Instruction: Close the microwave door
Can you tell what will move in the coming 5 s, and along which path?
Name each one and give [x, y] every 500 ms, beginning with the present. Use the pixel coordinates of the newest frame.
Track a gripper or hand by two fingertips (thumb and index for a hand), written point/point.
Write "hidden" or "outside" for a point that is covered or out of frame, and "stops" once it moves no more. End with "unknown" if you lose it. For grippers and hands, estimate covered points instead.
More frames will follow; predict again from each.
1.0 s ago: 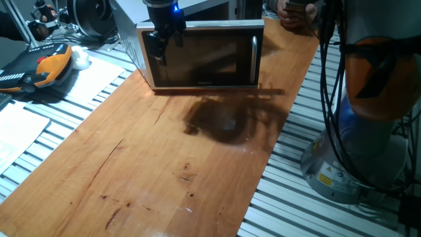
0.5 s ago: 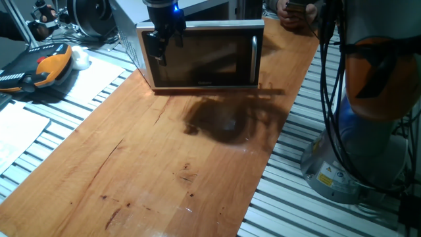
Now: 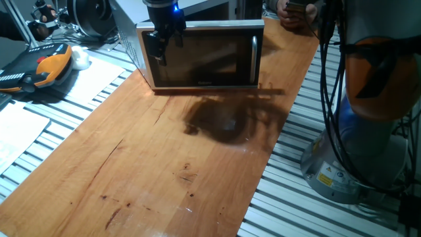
microwave door with dark window: [202, 56] [202, 56] [202, 56] [202, 56] [202, 56] [202, 56] [202, 56] [202, 56] [201, 51] [199, 43] [197, 41]
black robot gripper: [162, 65]/[180, 47] [169, 65]/[178, 50] [172, 61]/[177, 55] [174, 60]/[176, 56] [173, 60]/[176, 57] [173, 61]/[176, 57] [185, 49]/[188, 46] [207, 48]/[210, 45] [211, 33]/[215, 31] [212, 20]/[216, 18] [210, 16]/[214, 14]
operator's hand: [45, 19]/[52, 11] [45, 19]/[53, 11] [45, 19]/[53, 11] [45, 18]/[53, 11] [36, 16]/[43, 9] [16, 13]/[22, 7] [30, 11]/[37, 7] [40, 8]/[47, 5] [42, 4]/[49, 2] [39, 1]/[47, 0] [35, 2]/[43, 0]

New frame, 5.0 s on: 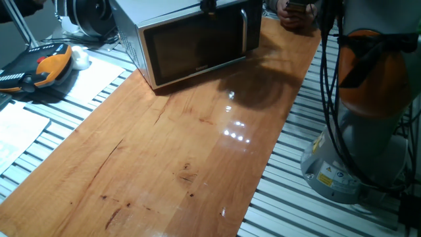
black robot gripper: [210, 16]/[214, 14] [202, 17]/[205, 15] [201, 17]/[205, 15] [210, 15]/[214, 13] [216, 14]/[220, 13] [211, 14]/[215, 13] [211, 14]/[215, 12] [210, 11]/[214, 9] [208, 11]/[212, 9] [208, 16]/[220, 9] [209, 25]/[226, 11]
operator's hand: [35, 2]/[43, 0] [34, 4]/[42, 1] [33, 2]/[40, 0] outside outside outside [38, 3]/[46, 1] outside [36, 2]/[43, 0] [36, 8]/[43, 3] [33, 12]/[39, 7]

